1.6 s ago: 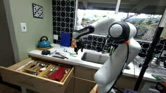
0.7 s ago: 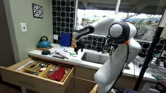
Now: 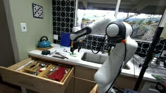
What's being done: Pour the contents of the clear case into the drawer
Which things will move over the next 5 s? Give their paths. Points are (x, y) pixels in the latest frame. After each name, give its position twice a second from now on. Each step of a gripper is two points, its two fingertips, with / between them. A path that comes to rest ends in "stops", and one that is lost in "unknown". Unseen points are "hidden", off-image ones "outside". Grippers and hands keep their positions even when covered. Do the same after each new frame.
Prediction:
clear plastic case: (59, 55) (59, 55) (59, 55) (59, 55) (59, 55) (58, 55) (57, 56) (55, 57) (53, 58) stops
bundle of metal cutlery: (58, 57) (58, 57) (58, 57) (58, 57) (58, 57) (58, 57) (56, 57) (55, 58) (54, 59) stops
gripper: (78, 52)/(73, 54) (72, 53)/(66, 54) (71, 53)/(65, 53) (68, 55)/(63, 54) (66, 57)/(62, 56) (65, 56)/(64, 56) (64, 55)/(63, 55) (61, 54)/(61, 54) (62, 54)/(61, 55) (62, 53)/(62, 53) (59, 50)/(58, 51)

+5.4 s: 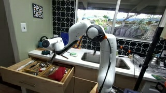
clear plastic case: (52, 58) (52, 57) (52, 57) (53, 55) (55, 49) (58, 49) (59, 51) (58, 53) (58, 53) (58, 54) (57, 55)
bundle of metal cutlery: (53, 59) (52, 60) (51, 71) stops
gripper: (56, 48)/(56, 49) (53, 46)/(53, 47) (52, 47)/(52, 48) (52, 44)/(53, 45) (59, 41)/(59, 42) (64, 42)/(63, 43) (65, 46)/(64, 46) (65, 48)/(65, 49) (65, 51)/(64, 51) (64, 54)/(63, 54) (64, 55)/(63, 55)

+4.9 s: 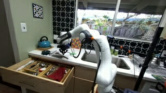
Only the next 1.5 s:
gripper: (64, 55)/(63, 55) (66, 55)/(63, 55) (67, 51)/(61, 50) (66, 45)/(60, 46)

